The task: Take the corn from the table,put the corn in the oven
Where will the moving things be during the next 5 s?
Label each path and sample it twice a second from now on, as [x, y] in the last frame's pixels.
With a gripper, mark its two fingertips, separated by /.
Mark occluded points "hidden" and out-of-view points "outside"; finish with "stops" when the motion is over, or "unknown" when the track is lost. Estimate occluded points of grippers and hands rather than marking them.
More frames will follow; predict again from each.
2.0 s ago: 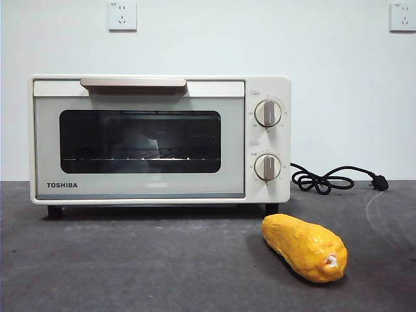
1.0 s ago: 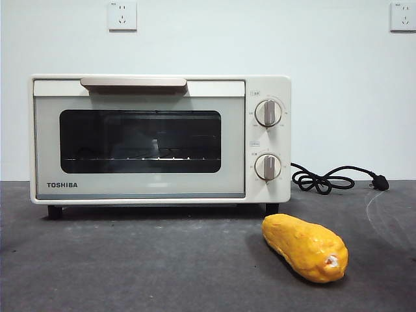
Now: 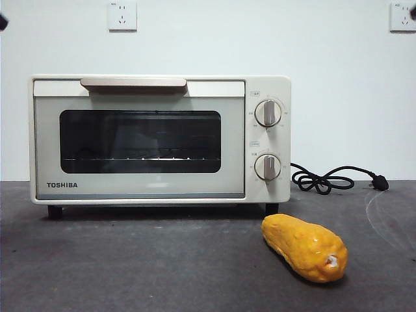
yellow corn cob: [306, 248] [306, 248] [306, 248] [306, 248] [286, 248] [257, 97] [267, 16] [288, 5] [292, 6] [292, 6] [288, 5]
toaster oven door: [139, 139] [139, 139] [139, 139] [139, 139] [139, 139] [139, 139] [139, 139] [139, 139] [139, 139] [132, 142] [126, 211]
left gripper: [4, 28]/[7, 23] outside [47, 6]/[52, 1] [51, 25]/[56, 20] [70, 39]/[75, 34] [106, 25]/[109, 20] [117, 49]/[120, 44] [127, 71]/[131, 67] [127, 81]/[131, 77] [112, 92]/[117, 88] [119, 62]/[125, 59]
right gripper: [410, 12]/[413, 18] [327, 52]/[349, 73] [275, 137]/[332, 160] [263, 232]/[342, 246] [270, 243]/[308, 239] [241, 87]/[281, 89] outside outside outside outside outside

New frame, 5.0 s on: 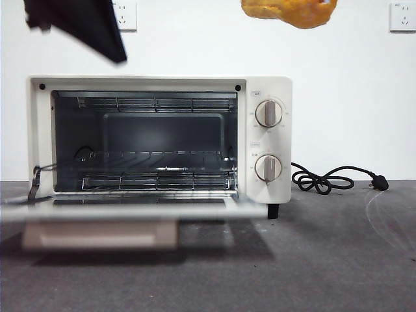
yellow corn cob: [290, 5] [211, 0] [129, 34] [122, 103] [136, 120] [166, 133] [164, 135] [162, 150] stops
right gripper: outside outside outside [121, 115]/[138, 96] [138, 134]/[151, 113] [170, 145]/[180, 124] [157, 149]/[184, 119] [135, 151]/[180, 112] [111, 142]/[145, 106] [158, 48]/[166, 51] outside

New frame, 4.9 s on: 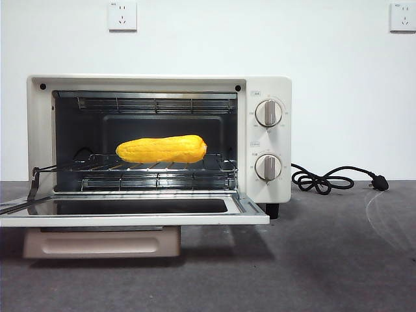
yellow corn cob: [162, 150] [162, 150] [162, 150] [162, 149] [164, 146] [168, 143] stops
toaster oven door: [126, 213] [126, 213] [126, 213] [126, 212] [128, 188] [133, 149] [140, 138] stops
left gripper: outside outside outside outside outside [32, 146]/[35, 142] [47, 94]/[51, 90] [48, 91]/[52, 87] [37, 88]/[41, 84] stops
right gripper: outside outside outside [307, 43]/[315, 47] [306, 42]/[314, 46] [305, 42]/[313, 47] [304, 45]/[311, 50] [304, 52]/[312, 57] stops

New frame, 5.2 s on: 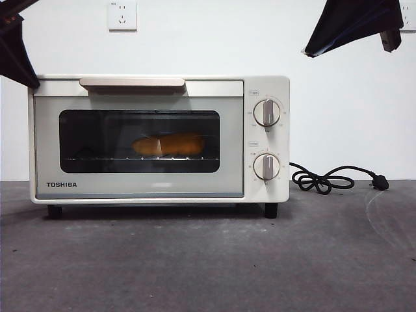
left gripper: [35, 88]/[39, 84] [36, 44]/[40, 40] outside outside outside outside outside outside outside outside outside
right gripper: [304, 51]/[311, 57] [302, 51]/[309, 56] [296, 49]/[303, 55] [288, 48]/[295, 54] [289, 49]/[296, 55] [302, 55]/[308, 61] stops

